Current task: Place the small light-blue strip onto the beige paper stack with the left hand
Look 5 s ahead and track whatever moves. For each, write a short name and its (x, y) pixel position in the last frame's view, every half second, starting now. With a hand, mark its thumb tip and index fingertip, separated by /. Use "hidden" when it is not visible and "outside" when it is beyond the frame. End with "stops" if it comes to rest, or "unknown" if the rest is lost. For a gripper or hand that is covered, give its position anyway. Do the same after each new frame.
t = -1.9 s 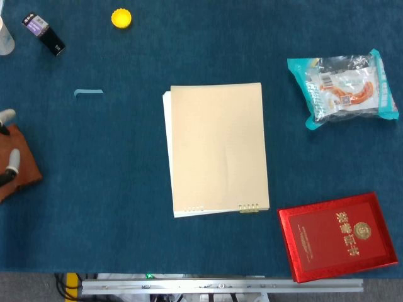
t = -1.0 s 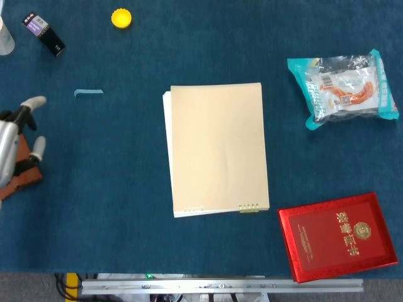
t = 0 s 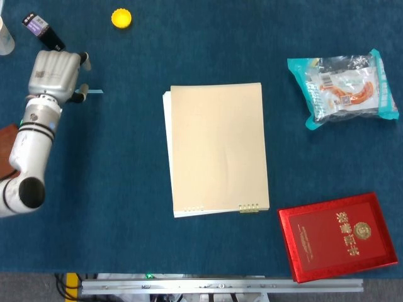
small light-blue strip: (89, 92) (89, 92) (89, 92) (89, 92) (89, 92) (89, 92) (88, 91) (94, 88) (133, 117) (178, 141) (201, 150)
silver five-fingered robot hand: (85, 85)/(89, 69) (88, 91)/(88, 77) (89, 95)/(88, 82) (91, 95)/(89, 86) (94, 94)/(91, 87) (93, 93)/(90, 89) (92, 91)/(90, 89) (97, 88)/(95, 86) (135, 118)/(134, 116) (183, 140)/(179, 137) (205, 151)/(202, 147)

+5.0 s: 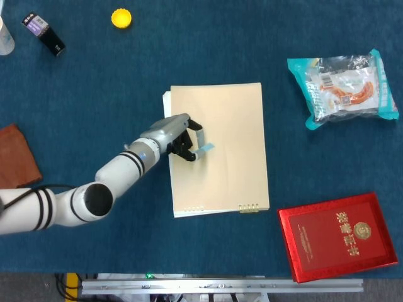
small light-blue strip: (201, 150) (208, 147) (207, 142) (206, 140) (205, 139) (205, 139) (205, 139) (203, 140) (195, 145) (196, 146) (201, 143)
silver five-fingered robot hand: (205, 151)/(202, 147) (212, 147)/(209, 144) (205, 143)/(207, 137) (194, 139)/(199, 131) (190, 139)/(202, 140) (190, 143)/(201, 143) (188, 147)/(199, 146) (186, 152)/(197, 151) (183, 156)/(194, 155) (185, 154)/(196, 153) (188, 152)/(197, 151)

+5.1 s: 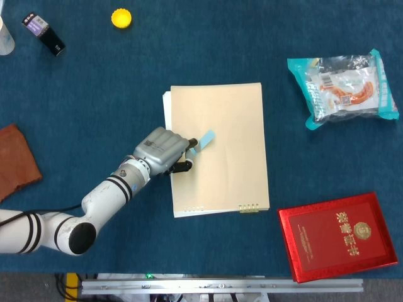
silver five-fingered robot hand: (188, 151)/(198, 150) (190, 150)/(198, 150) (190, 148)/(198, 149) (184, 150)/(193, 150) (181, 153)/(190, 152) (182, 155)/(191, 154) (184, 155)/(193, 154) (186, 149)/(195, 150) (186, 149)/(195, 150) (179, 148)/(189, 147) (157, 132)/(168, 125)

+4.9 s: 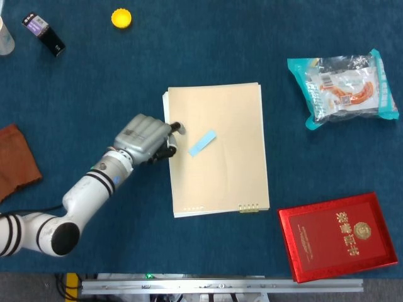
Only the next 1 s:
silver five-fingered robot hand: (172, 137)/(184, 133) (99, 114)/(103, 94) (28, 126)/(28, 96)

